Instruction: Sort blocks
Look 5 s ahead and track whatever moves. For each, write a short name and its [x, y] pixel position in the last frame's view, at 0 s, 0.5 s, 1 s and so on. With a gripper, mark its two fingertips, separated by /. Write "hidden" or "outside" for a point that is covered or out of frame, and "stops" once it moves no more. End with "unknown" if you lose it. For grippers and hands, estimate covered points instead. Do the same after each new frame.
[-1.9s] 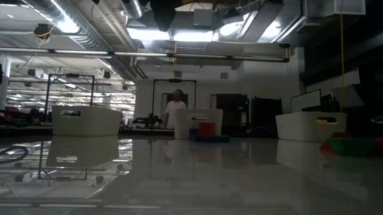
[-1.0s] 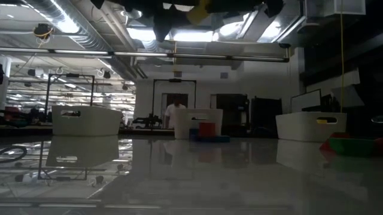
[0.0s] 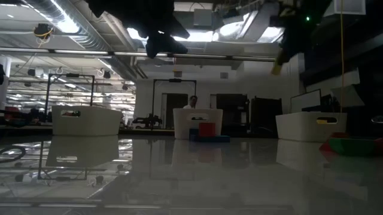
yellow block: [279, 63] [291, 83] [293, 95] [292, 105] [294, 107] hidden hidden hidden hidden hidden hidden
robot's left gripper: [186, 52]/[187, 39] [193, 78]/[193, 71] [210, 103]/[211, 107] [206, 113]/[209, 115] [207, 112]/[210, 114] [209, 112]/[210, 113] [206, 124]/[207, 127] [206, 125]/[207, 128] [204, 125]/[207, 128] [203, 127]/[207, 128] [205, 125]/[209, 126]
robot's right gripper: [276, 61]/[277, 59] [289, 80]/[290, 78] [288, 92]/[290, 90] [290, 96]/[291, 94] [294, 96]/[295, 93] [293, 97]/[296, 91] [290, 98]/[293, 93] [284, 98]/[288, 93] stops

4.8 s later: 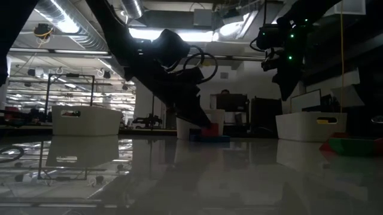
robot's left gripper: [205, 125]/[209, 126] [205, 124]/[210, 124] [205, 124]/[210, 124] [209, 135]/[213, 136] [213, 117]/[216, 117] [178, 60]/[178, 54] outside outside outside outside outside
robot's right gripper: [283, 99]/[287, 94] [281, 98]/[285, 94] [281, 98]/[285, 94] [281, 98]/[285, 94] [278, 99]/[282, 96] [252, 88]/[253, 94] [223, 76]/[221, 81] [213, 112]/[214, 111] [217, 137]/[218, 131] [218, 142]/[218, 136] [213, 135]/[212, 129]

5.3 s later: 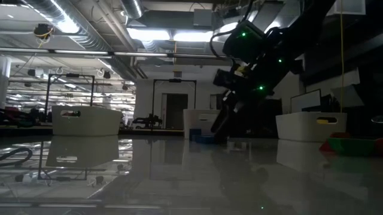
flat blue block: [210, 140] [210, 140] [210, 140] [204, 122] [195, 92] [209, 94] hidden hidden hidden hidden hidden
robot's left gripper: outside outside outside outside [39, 40]/[25, 16] [93, 44]/[93, 33] [122, 54]/[125, 49] [127, 75]/[131, 74] [130, 78]/[135, 79] stops
robot's right gripper: [213, 135]/[211, 128] [218, 140]/[215, 136] [218, 143]/[217, 141] [200, 109]/[200, 109] [194, 82]/[194, 80] [212, 93]/[213, 90] [213, 95]/[215, 91] [212, 96]/[216, 92] [214, 96]/[213, 94] [210, 113]/[208, 109] [212, 126]/[210, 123]

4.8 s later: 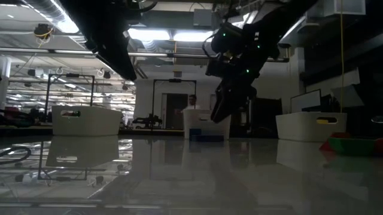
long dark blue block: [207, 138] [207, 138] [207, 138] [207, 138] [204, 139] [182, 113] [155, 81] [149, 70] [144, 59] stops
white plastic bin: [207, 124] [207, 124] [206, 124] [202, 124] [198, 124] stops
robot's left gripper: [131, 78]/[135, 79] [130, 78]/[135, 79] [130, 79]/[134, 79] [130, 79]/[134, 79] [130, 79]/[134, 79] [136, 81]/[145, 73] [128, 72]/[138, 60] [125, 68]/[135, 56] [131, 64]/[140, 51] [134, 60]/[138, 54] [131, 61]/[133, 58]
robot's right gripper: [213, 117]/[210, 116] [211, 139]/[209, 133] [213, 141]/[211, 137] [215, 144]/[214, 142] [214, 143]/[214, 142] [186, 116]/[187, 119] [160, 81]/[161, 82] [153, 67]/[155, 65] [148, 60]/[151, 58] [147, 57]/[149, 55] [146, 56]/[150, 54]

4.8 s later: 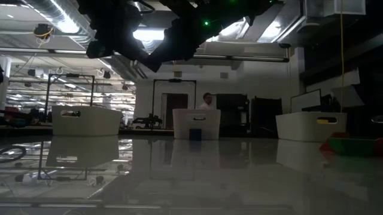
blue cube: [195, 134] [195, 134] [195, 134] [195, 134] [195, 134] [195, 134] [195, 134] [194, 133] [196, 117] [198, 98] hidden
robot's left gripper: [134, 59]/[136, 56] [118, 68]/[120, 66] [96, 77]/[98, 77] [84, 94]/[87, 96] [83, 102]/[89, 106] [85, 103]/[91, 107] [87, 103]/[93, 106] [92, 95]/[98, 97] [95, 83]/[103, 83] [104, 79]/[111, 77] [116, 68]/[122, 62]
robot's right gripper: [146, 56]/[149, 55] [152, 60]/[161, 58] [169, 83]/[182, 86] [187, 99]/[202, 101] [188, 122]/[205, 124] [183, 130]/[199, 132] [187, 133]/[199, 134] [186, 134]/[196, 135] [178, 94]/[188, 96] [192, 89]/[201, 88] [194, 93]/[205, 91]

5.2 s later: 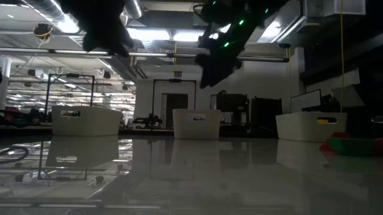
red triangular block: [336, 143] [336, 143] [336, 143] [336, 143] [336, 143] [336, 143] [312, 141] [282, 138] [253, 136] [246, 136] [245, 136]
robot's left gripper: [127, 57]/[131, 49] [164, 46]/[166, 36] [173, 57]/[175, 48] [169, 50]/[169, 39] [169, 50]/[169, 39] [169, 50]/[169, 39] [169, 50]/[169, 39] [169, 50]/[169, 39] [168, 40]/[168, 29] [159, 17]/[158, 2] [155, 29]/[154, 18]
robot's right gripper: [199, 86]/[208, 84] [241, 61]/[243, 66] [295, 73]/[306, 74] [310, 101]/[326, 100] [319, 127]/[338, 126] [332, 139]/[351, 138] [330, 140]/[350, 139] [331, 151]/[349, 149] [278, 122]/[284, 123] [236, 84]/[241, 84] [235, 96]/[239, 97]

